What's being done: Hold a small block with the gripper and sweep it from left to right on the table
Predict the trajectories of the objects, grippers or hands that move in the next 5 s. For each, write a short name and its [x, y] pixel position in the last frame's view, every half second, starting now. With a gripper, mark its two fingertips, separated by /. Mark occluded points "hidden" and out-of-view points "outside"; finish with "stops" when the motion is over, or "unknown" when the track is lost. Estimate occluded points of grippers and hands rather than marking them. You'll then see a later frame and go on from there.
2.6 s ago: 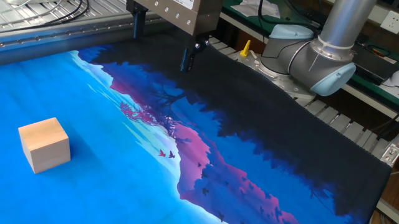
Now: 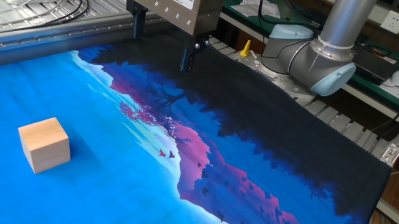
gripper: [185, 68]/[141, 39] [185, 68]/[141, 39] [185, 68]/[141, 39] [185, 68]/[141, 39] [185, 68]/[141, 39] [185, 68]/[141, 39] [167, 55]/[164, 53] [177, 58]/[174, 56] stops

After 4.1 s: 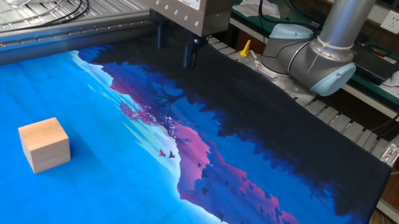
gripper: [179, 58]/[176, 56] [179, 57]/[176, 56] [179, 57]/[176, 55] [176, 55]/[173, 53] [171, 53]/[168, 52] [165, 51]/[162, 49] [143, 57]/[140, 55] [126, 70]/[123, 68] [127, 79]/[124, 77] [137, 83]/[133, 81] [144, 79]/[141, 77]

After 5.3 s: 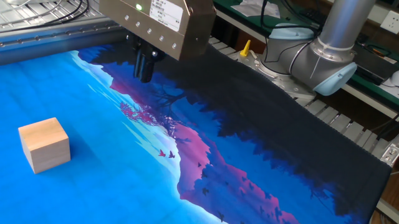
gripper: [144, 79]/[141, 77] [119, 82]/[115, 80] [90, 86]/[86, 82] [74, 93]/[64, 85] [64, 97]/[46, 81] [61, 97]/[43, 81] [60, 103]/[42, 88] [60, 109]/[44, 92] [56, 115]/[37, 91] [50, 116]/[32, 91] [45, 121]/[26, 96]

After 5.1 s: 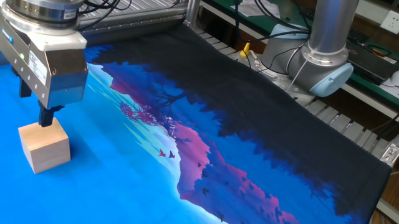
small wooden block: [45, 145] [45, 145] [45, 145] [45, 145] [45, 145] [45, 145] [45, 145] [48, 146] [51, 146] [53, 146] [55, 147]
gripper: [45, 122]/[26, 97] [48, 131]/[23, 99] [46, 136]/[20, 103] [46, 140]/[19, 108] [47, 146]/[21, 114] [48, 153]/[22, 121] [45, 155]/[26, 132] [48, 158]/[29, 135] [46, 152]/[37, 140] [45, 146]/[43, 143] [47, 148]/[45, 145]

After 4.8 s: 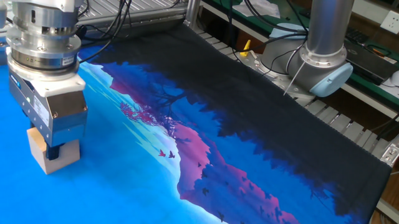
small wooden block: [54, 146] [57, 148] [60, 153] [63, 158] [67, 165] [75, 177] [84, 190] [92, 202] [100, 213] [100, 219] [99, 221]
gripper: [46, 147]/[44, 144] [49, 149]/[47, 146] [50, 156]/[49, 153] [54, 158]/[52, 156] [58, 166]/[57, 163] [65, 175]/[64, 172] [74, 187]/[72, 184] [84, 202]/[83, 199] [90, 212]/[89, 208] [89, 217]/[88, 213] outside/[82, 207]

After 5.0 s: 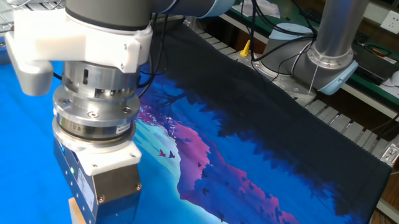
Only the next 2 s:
gripper: outside/[82, 206] outside/[76, 203] outside/[74, 205] outside/[78, 199] [87, 199]/[80, 188]

